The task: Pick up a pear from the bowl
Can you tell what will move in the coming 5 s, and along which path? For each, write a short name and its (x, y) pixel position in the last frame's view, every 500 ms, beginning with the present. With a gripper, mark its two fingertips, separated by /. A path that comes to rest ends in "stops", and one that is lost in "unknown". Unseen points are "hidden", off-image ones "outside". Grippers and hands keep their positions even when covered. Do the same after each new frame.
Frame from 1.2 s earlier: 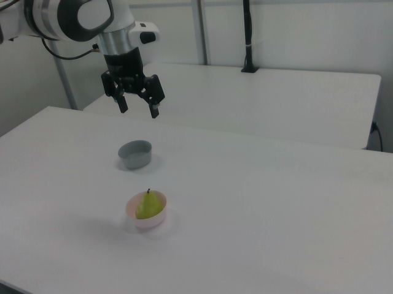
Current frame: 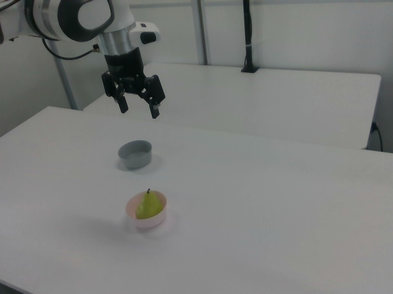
green pear: (149, 207) (149, 207) (149, 207) (149, 207) (149, 207) (147, 207) (146, 207) (146, 207) (147, 203) (154, 180) (162, 156)
gripper: (155, 117)/(127, 112) (157, 116)/(126, 113) (156, 123)/(122, 123) (156, 149)/(123, 148) (159, 176)/(129, 174) (158, 190)/(128, 189) (159, 203)/(130, 201) (155, 207)/(136, 206) (156, 204)/(137, 202) (156, 175)/(136, 174) (157, 146)/(137, 145)

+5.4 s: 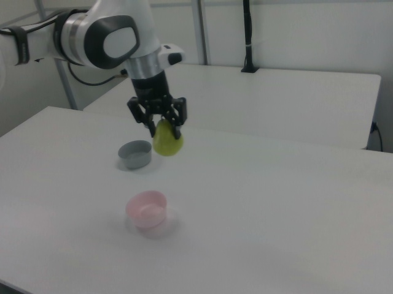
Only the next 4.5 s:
green pear: (167, 138) (205, 168) (234, 195) (242, 215) (248, 228) stops
gripper: (177, 137)/(156, 136) (223, 159)/(201, 158) (253, 201)/(229, 200) (262, 220)/(239, 219) (260, 226)/(237, 224) (266, 220)/(232, 215) (254, 190)/(220, 183) (203, 150)/(175, 139) (149, 126)/(123, 117) (150, 117)/(121, 111)

